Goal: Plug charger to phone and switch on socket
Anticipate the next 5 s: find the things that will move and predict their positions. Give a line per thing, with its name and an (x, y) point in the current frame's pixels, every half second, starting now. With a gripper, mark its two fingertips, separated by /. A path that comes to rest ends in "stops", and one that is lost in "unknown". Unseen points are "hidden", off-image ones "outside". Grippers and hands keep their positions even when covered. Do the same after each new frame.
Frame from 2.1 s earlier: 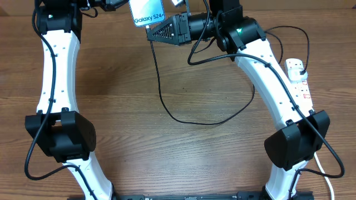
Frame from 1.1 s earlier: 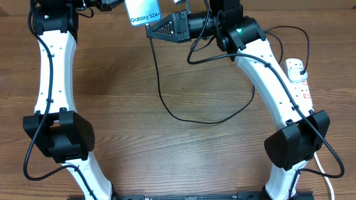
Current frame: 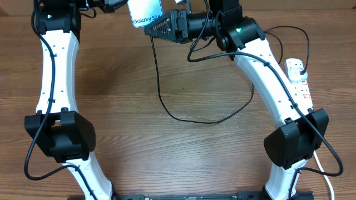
blue-screen Galaxy smartphone: (143, 1) (141, 10) (166, 47) (176, 65) (181, 71) (180, 80) (178, 83) (176, 85) stops
black charger cable: (236, 72) (236, 75) (240, 86) (242, 91) (242, 93) (243, 96) stops
robot's left gripper: outside (141, 6)/(141, 5) (165, 46)/(165, 46) (177, 64)/(177, 64) (180, 70)/(180, 69) (178, 80)/(178, 79) (177, 82)/(177, 81) (170, 83)/(180, 80) (152, 78)/(170, 70) (133, 39)/(158, 35) (106, 23)/(140, 21)
robot's right gripper: (149, 32)/(155, 34) (183, 36)/(197, 47) (212, 45)/(234, 57) (216, 47)/(239, 58) (216, 46)/(239, 58) (216, 46)/(239, 58) (216, 46)/(239, 58) (219, 48)/(243, 59) (256, 49)/(280, 63) (277, 49)/(301, 65) (307, 59)/(329, 80)

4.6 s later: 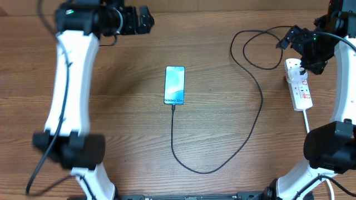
robot's left gripper: (126, 24)/(153, 21) (106, 25)/(140, 22) stops
robot's right gripper: (277, 48)/(301, 65) (320, 63)/(342, 85) (329, 72)/(352, 94) (317, 79)/(336, 101) (321, 78)/(340, 100) (315, 78)/(333, 100) (309, 71)/(328, 90) (299, 70)/(320, 88) (301, 69)/(321, 87) (316, 71)/(337, 89) (313, 74)/(336, 88)

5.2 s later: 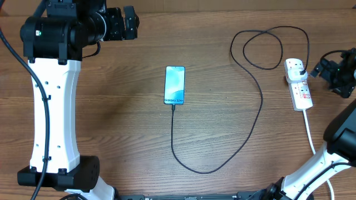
robot's right gripper: (313, 75)/(336, 89) (309, 83)/(329, 98) (307, 83)/(326, 98) (309, 85)/(328, 101) (308, 85)/(327, 100) (307, 85)/(327, 99) (304, 83)/(325, 97) (308, 81)/(327, 98) (291, 72)/(319, 87) (268, 114)/(299, 124) (264, 106)/(295, 113)

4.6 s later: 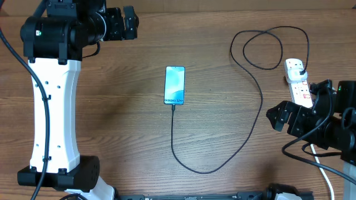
robot's right gripper: (268, 114)/(298, 125) (258, 107)/(288, 110) (249, 125)/(278, 122) (248, 125)/(277, 121) (249, 124)/(279, 115) (246, 119)/(276, 109) (246, 119)/(276, 108) (244, 115)/(274, 105) (247, 115)/(275, 109) (250, 114)/(279, 110) (250, 114)/(279, 109)

